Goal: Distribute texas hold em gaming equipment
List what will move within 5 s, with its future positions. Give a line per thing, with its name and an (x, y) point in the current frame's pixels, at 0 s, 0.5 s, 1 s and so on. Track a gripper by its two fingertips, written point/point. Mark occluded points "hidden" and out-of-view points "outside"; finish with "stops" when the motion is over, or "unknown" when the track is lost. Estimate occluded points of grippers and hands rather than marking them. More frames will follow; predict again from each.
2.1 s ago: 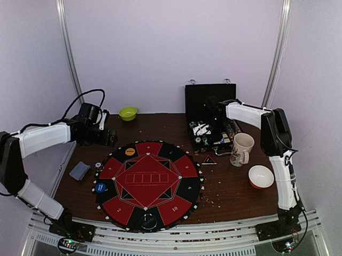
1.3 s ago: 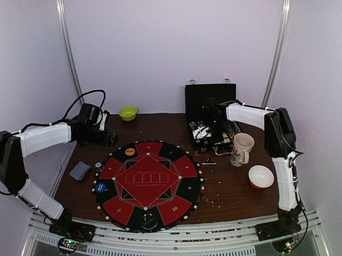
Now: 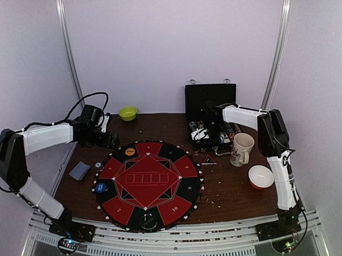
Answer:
teal poker chip stack: (198, 140) hidden (177, 129) (158, 141) (155, 142) (154, 142) (153, 142) hidden hidden hidden hidden
left gripper: (117, 147)/(120, 141) (124, 141)/(127, 131) (146, 151)/(149, 128) (155, 149)/(160, 135) (156, 146)/(159, 137) (155, 146)/(158, 139) (152, 145)/(154, 140) (130, 145)/(134, 142) (130, 142)/(135, 138) (138, 145)/(144, 141) (137, 147)/(143, 144)
right gripper: (196, 145)/(201, 143) (188, 137)/(191, 134) (175, 132)/(175, 127) (156, 144)/(156, 138) (153, 144)/(154, 138) (152, 144)/(153, 137) (154, 142)/(156, 135) (176, 130)/(179, 124) (182, 130)/(186, 123) (185, 132)/(188, 125) (186, 132)/(189, 125)

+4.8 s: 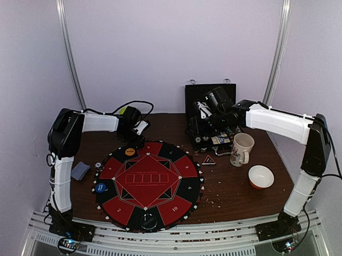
left gripper: (137, 147)/(143, 144) (137, 147)/(143, 144) (137, 146)/(145, 142) (137, 138)/(146, 133) (124, 137)/(130, 128) (110, 135)/(113, 124) (100, 134)/(102, 121) (101, 134)/(103, 122) (101, 134)/(103, 123) (98, 137)/(100, 125) (86, 140)/(91, 130)
right gripper: (185, 132)/(189, 125) (186, 132)/(190, 124) (190, 126)/(193, 118) (193, 115)/(196, 106) (197, 115)/(198, 106) (201, 115)/(201, 106) (204, 117)/(203, 107) (203, 125)/(201, 116) (202, 134)/(199, 124) (202, 132)/(199, 122) (203, 131)/(198, 122)

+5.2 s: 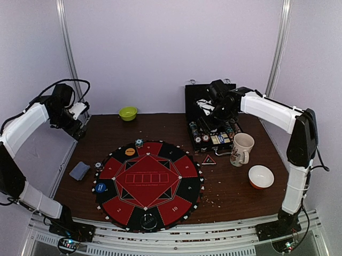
blue-backed card deck: (80, 171) (80, 171) (80, 171) (80, 171) (79, 171) (85, 158) (96, 138) (128, 138) stops
left gripper: (78, 140)/(85, 133) (79, 161)/(87, 153) (80, 176)/(89, 169) (81, 177)/(89, 170) (81, 176)/(88, 170) (86, 163)/(91, 157) (96, 144)/(101, 137) (124, 144)/(128, 136) (125, 144)/(129, 136) (126, 143)/(130, 136) (127, 145)/(133, 136)
right gripper: (204, 131)/(197, 122) (206, 132)/(199, 122) (209, 133)/(201, 122) (209, 134)/(201, 122) (210, 134)/(202, 123) (204, 125)/(200, 116) (193, 113)/(193, 108) (158, 136)/(152, 128) (143, 140)/(139, 130) (135, 141)/(133, 133) (133, 141)/(132, 134)

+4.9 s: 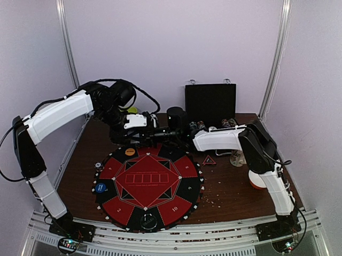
blue-backed card deck: (130, 138) (133, 141) (135, 138) (136, 138) (136, 139) (137, 139) (137, 139) (135, 139) (133, 138) (129, 135) (125, 129)
blue-backed playing card: hidden (136, 140) (138, 137) (138, 137) (139, 137) (139, 137) (139, 136) (141, 132) (149, 122) (167, 110) (152, 141)
left gripper: (127, 143)/(131, 136) (128, 150)/(139, 135) (132, 146)/(142, 131) (132, 146)/(142, 131) (132, 146)/(143, 131) (133, 147)/(143, 131) (133, 147)/(143, 131) (132, 147)/(143, 129) (130, 146)/(142, 128) (127, 143)/(137, 124) (125, 138)/(133, 116)
right gripper: (131, 141)/(130, 134) (139, 139)/(139, 134) (139, 137)/(138, 134) (139, 137)/(138, 134) (140, 137)/(140, 133) (144, 136)/(144, 134) (147, 135)/(147, 133) (149, 130)/(149, 128) (157, 121)/(157, 119) (176, 109)/(176, 108) (159, 140)/(159, 138)

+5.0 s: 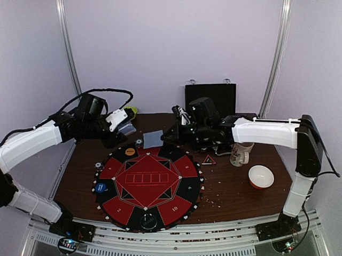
blue-backed card deck: (126, 129) (123, 126) (121, 123) (123, 125) (124, 126) (124, 126) (124, 126) (122, 125) (124, 132) (127, 136) (127, 136)
blue-backed playing card: (153, 139) (134, 153) (133, 143) (147, 122) hidden hidden (154, 138) stops
left gripper: (126, 139)/(133, 117) (123, 136)/(130, 113) (122, 133)/(128, 109) (124, 134)/(130, 111) (124, 135)/(131, 112) (125, 135)/(131, 113) (125, 135)/(131, 113) (123, 134)/(129, 112) (123, 142)/(131, 120) (126, 145)/(135, 124) (126, 145)/(135, 124)
right gripper: (161, 139)/(161, 137) (141, 154)/(141, 152) (136, 147)/(136, 145) (148, 128)/(149, 127) (151, 136)/(153, 134) (151, 138)/(154, 137) (151, 140)/(157, 138) (146, 123)/(143, 114) (140, 127)/(138, 121) (131, 134)/(130, 127) (130, 134)/(129, 127)

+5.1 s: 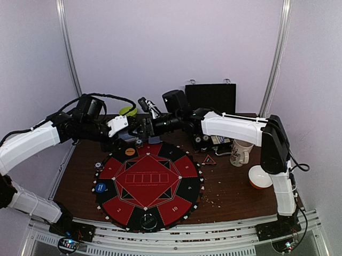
blue-backed card deck: (127, 135) (127, 135) (127, 135) (127, 135) (127, 134) (127, 134) (127, 133) (123, 127) (119, 120) (119, 118) (119, 116)
blue-backed playing card: hidden hidden hidden hidden (128, 132) (128, 129) (138, 121) (161, 112) (127, 167) (98, 205) (96, 206)
left gripper: (126, 145)/(135, 124) (126, 144)/(135, 123) (126, 144)/(135, 123) (126, 144)/(135, 123) (126, 143)/(135, 122) (126, 143)/(135, 122) (126, 142)/(135, 120) (122, 136)/(131, 114) (119, 129)/(128, 107) (119, 127)/(128, 104) (119, 126)/(127, 102)
right gripper: (130, 134)/(129, 127) (132, 133)/(131, 129) (132, 131)/(131, 127) (132, 133)/(132, 130) (134, 130)/(133, 127) (132, 127)/(132, 125) (147, 117)/(147, 115) (170, 109)/(170, 108) (134, 163)/(134, 161) (104, 201)/(104, 198) (102, 201)/(102, 198)

